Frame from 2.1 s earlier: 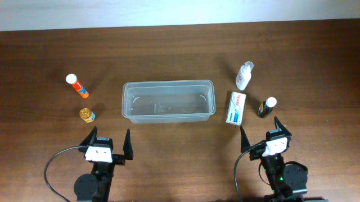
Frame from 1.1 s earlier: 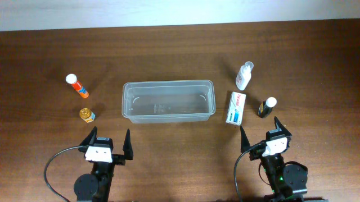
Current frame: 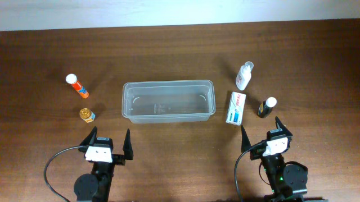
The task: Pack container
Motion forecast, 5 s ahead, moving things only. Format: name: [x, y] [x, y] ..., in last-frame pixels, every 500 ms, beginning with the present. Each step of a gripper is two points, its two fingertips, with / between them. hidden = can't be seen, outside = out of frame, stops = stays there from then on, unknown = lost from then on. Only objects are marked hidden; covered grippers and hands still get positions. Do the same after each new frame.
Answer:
white spray bottle: [244, 76] [244, 76] [244, 76] [244, 76] [244, 76] [244, 76] [243, 76] [243, 72] [246, 62] [222, 71] [205, 79]
robot's right gripper: [243, 127]/[272, 119] [245, 124]/[275, 116] [242, 76]/[273, 67] [233, 59]/[260, 53] [236, 62]/[258, 61] [235, 73]/[251, 73] [239, 76]/[246, 76] [241, 75]/[247, 75] [242, 60]/[248, 59] [215, 70]/[221, 68] [197, 79]/[204, 78]

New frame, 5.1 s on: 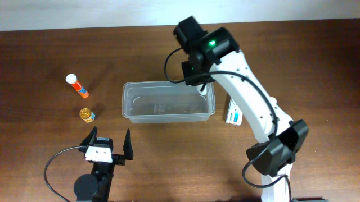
white spray bottle: [202, 80] [201, 84] [199, 88] stops
robot's right gripper: [196, 80]/[203, 78] [192, 85]/[198, 84] [192, 88]/[198, 87] [192, 90]/[198, 89] [189, 91]/[200, 90] [191, 92]/[206, 90] [197, 72]/[223, 71] [260, 74]/[289, 80] [253, 93]/[277, 99] [251, 104]/[270, 111] [255, 107]/[262, 109]

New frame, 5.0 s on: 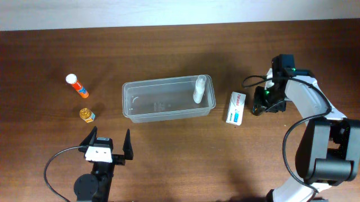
dark bottle with white cap: [261, 105] [263, 100] [249, 87] hidden hidden hidden hidden hidden hidden hidden [196, 100]
robot's right gripper: [255, 107]/[262, 109] [258, 104]/[263, 105] [250, 89]/[256, 89] [210, 92]/[216, 91] [192, 93]/[198, 91] [191, 99]/[197, 97] [192, 103]/[198, 102] [194, 106]/[200, 105] [193, 106]/[203, 104] [192, 106]/[203, 104] [193, 100]/[206, 97]

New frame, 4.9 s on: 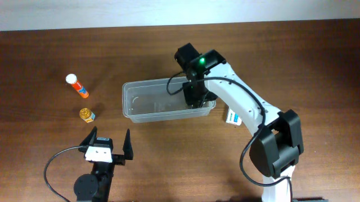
white Panadol box: [236, 108] [236, 108] [236, 108] [236, 108] [236, 108] [235, 108] [240, 90] [220, 78] [181, 79] [169, 91] [168, 99]
robot's right gripper: [193, 102]/[205, 100] [215, 83]/[237, 83] [231, 90]/[252, 93] [227, 104]/[245, 108] [225, 107]/[243, 111] [230, 108]/[239, 110] [232, 101]/[241, 102] [236, 60]/[246, 59] [178, 82]/[185, 73] [166, 98]/[170, 89] [166, 105]/[168, 97]

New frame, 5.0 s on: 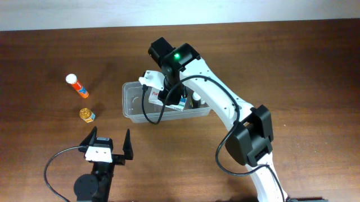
white Panadol box: [168, 99] [171, 108] stops
robot's left gripper: [97, 127]/[127, 130] [97, 127]/[127, 130] [97, 127]/[127, 130] [97, 127]/[127, 130] [97, 127]/[127, 130] [95, 128]/[126, 129] [85, 123]/[119, 124] [59, 92]/[96, 92] [79, 88]/[111, 88] [67, 98]/[95, 88] [65, 115]/[91, 102]
robot's right gripper: [166, 105]/[168, 97] [167, 105]/[169, 93] [172, 105]/[174, 88] [168, 84]/[183, 58] [245, 37]/[275, 37] [288, 34]/[318, 43] stops

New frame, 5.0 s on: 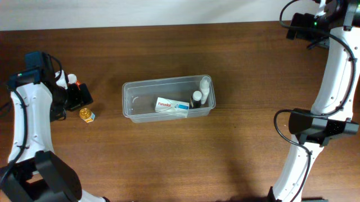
small jar with gold lid: [87, 115] [87, 115] [87, 115] [87, 115] [88, 115] [88, 115] [88, 117] [80, 108] hidden hidden hidden
robot's left gripper: [65, 115]/[91, 102] [68, 125]/[92, 110] [74, 124]/[98, 111] [74, 119]/[97, 106] [79, 120]/[97, 109] [83, 117]/[93, 111] [84, 118]/[92, 113] [74, 110]/[84, 105] [92, 84]/[104, 81] [128, 85]/[138, 84] [133, 94]/[142, 93]

